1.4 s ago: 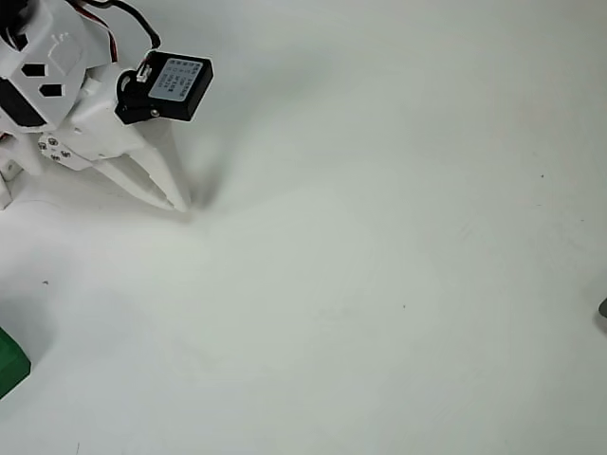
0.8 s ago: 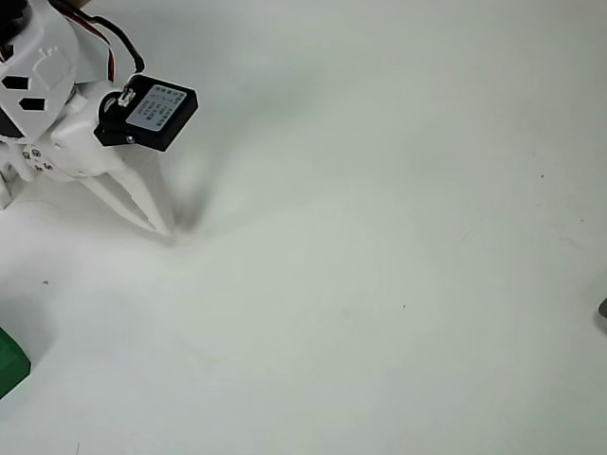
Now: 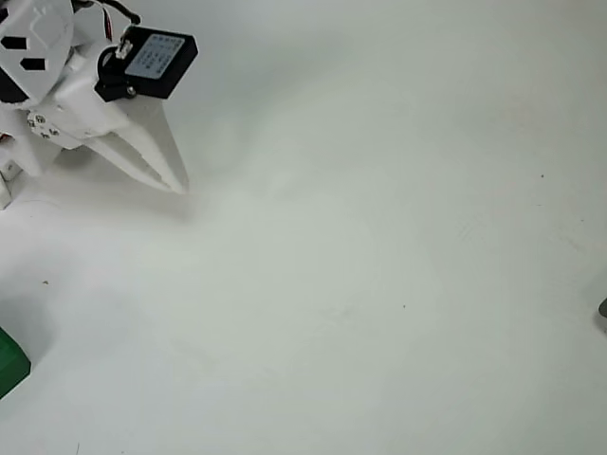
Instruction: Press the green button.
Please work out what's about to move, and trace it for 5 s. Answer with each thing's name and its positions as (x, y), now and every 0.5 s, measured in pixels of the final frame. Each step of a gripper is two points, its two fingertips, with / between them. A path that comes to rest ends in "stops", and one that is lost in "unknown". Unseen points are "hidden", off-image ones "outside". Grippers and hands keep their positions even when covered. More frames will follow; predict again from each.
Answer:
white gripper: (172, 191)/(184, 192) (134, 139)/(150, 143) (83, 139)/(98, 145) (14, 183)/(28, 188) (2, 214)/(6, 221) outside outside outside outside outside outside

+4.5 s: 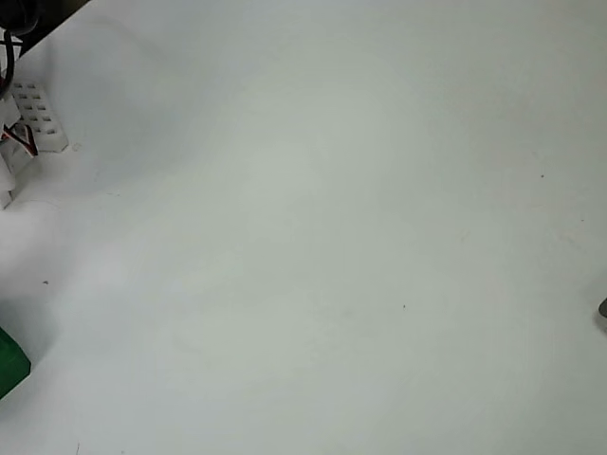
green button box: (9, 365) (9, 365) (5, 376) stops
white gripper: outside outside outside outside (9, 212)/(25, 221) (75, 202)/(90, 207) (141, 191)/(155, 192) (191, 184)/(205, 184) (179, 197)/(193, 198) (168, 209)/(181, 212) (167, 211)/(180, 214)

